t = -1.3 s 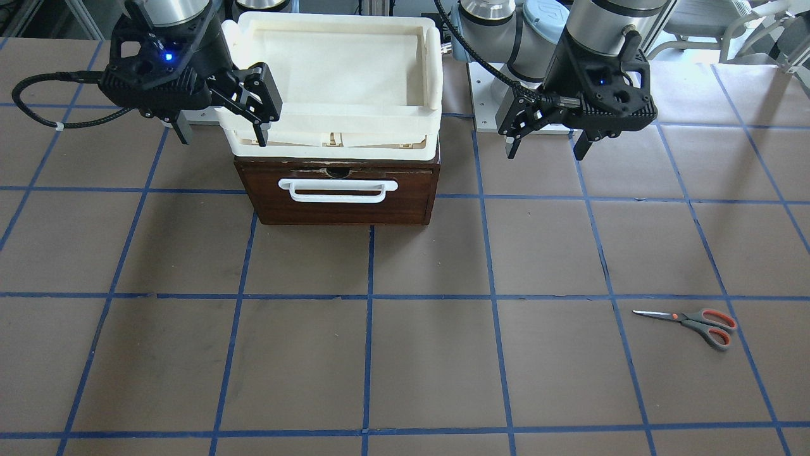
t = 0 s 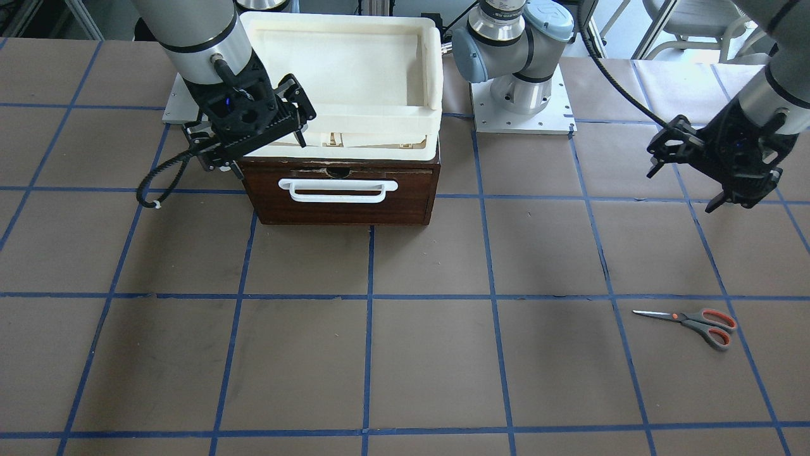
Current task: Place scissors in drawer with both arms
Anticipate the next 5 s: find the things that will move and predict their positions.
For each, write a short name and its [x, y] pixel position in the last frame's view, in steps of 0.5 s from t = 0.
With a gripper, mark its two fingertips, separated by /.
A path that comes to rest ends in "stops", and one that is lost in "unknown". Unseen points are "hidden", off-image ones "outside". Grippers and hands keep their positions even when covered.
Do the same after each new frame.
robot's left gripper: [702, 209]/[649, 177] [736, 251]/[699, 212] [738, 295]/[716, 253] [720, 317]/[706, 276] [704, 330]/[697, 290] [690, 333]/[687, 296] [685, 336]/[681, 302] [684, 334]/[682, 312] [687, 332]/[685, 316] [691, 326]/[690, 319] [692, 325]/[691, 320]
robot's right gripper: [303, 145]/[247, 173] [359, 176]/[321, 213] [366, 195]/[340, 238] [351, 183]/[343, 231] [337, 184]/[338, 232] [336, 184]/[338, 231] [335, 186]/[337, 232] [336, 191]/[338, 236] [336, 199]/[337, 230] [336, 210]/[337, 222] [338, 218]/[338, 230]

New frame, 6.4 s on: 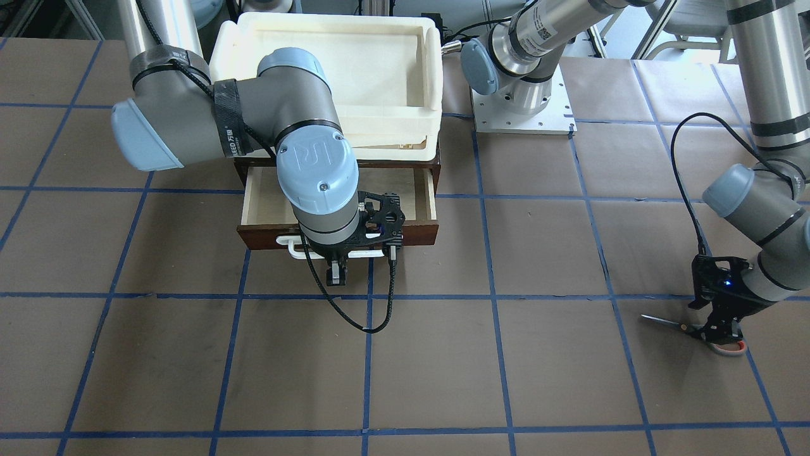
scissors with orange and grey handles: [701, 332] [701, 332] [701, 332] [701, 332] [694, 325] [686, 317] [678, 309] [642, 276] [601, 254] [558, 236] [485, 221]
wooden drawer with white handle: [339, 201] [339, 207] [338, 212] [338, 218] [337, 221] [336, 224] stops
robot's left gripper: [693, 336]/[690, 309] [704, 343]/[700, 314] [701, 347]/[697, 318] [697, 346]/[693, 320] [693, 341]/[692, 328] [694, 339]/[692, 325] [676, 321]/[673, 306] [647, 285]/[644, 268] [581, 253]/[576, 235] [558, 246]/[553, 227] [495, 232]/[491, 214]
robot's right gripper: [340, 250]/[340, 263] [338, 260]/[338, 273] [334, 269]/[334, 283] [331, 277]/[331, 290] [330, 281]/[329, 295] [329, 287]/[328, 301] [324, 290]/[323, 305] [326, 298]/[325, 313] [313, 268]/[305, 304] [256, 186]/[210, 236] [230, 145]/[155, 165]

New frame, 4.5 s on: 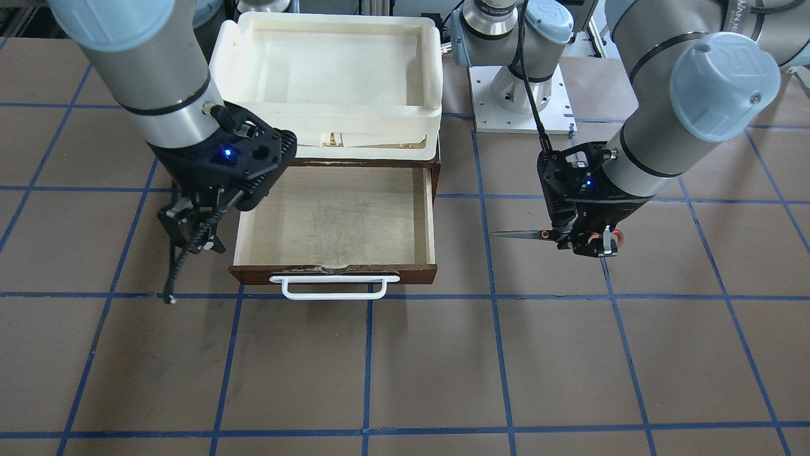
scissors with orange and grey handles: [564, 237] [491, 223] [418, 208] [388, 209] [371, 213] [364, 217] [365, 220] stops
robot's left gripper: [560, 246]/[555, 228] [503, 234]/[499, 217] [411, 216]/[410, 199] [366, 218]/[367, 202] [358, 221]/[359, 207] [358, 225]/[360, 210] [358, 232]/[360, 206] [376, 225]/[376, 191] [463, 220]/[451, 190] [538, 191]/[491, 153] [570, 171]/[506, 157]
robot's right gripper: [260, 191]/[217, 242] [230, 147]/[156, 170] [235, 129]/[161, 131] [239, 123]/[166, 123] stops

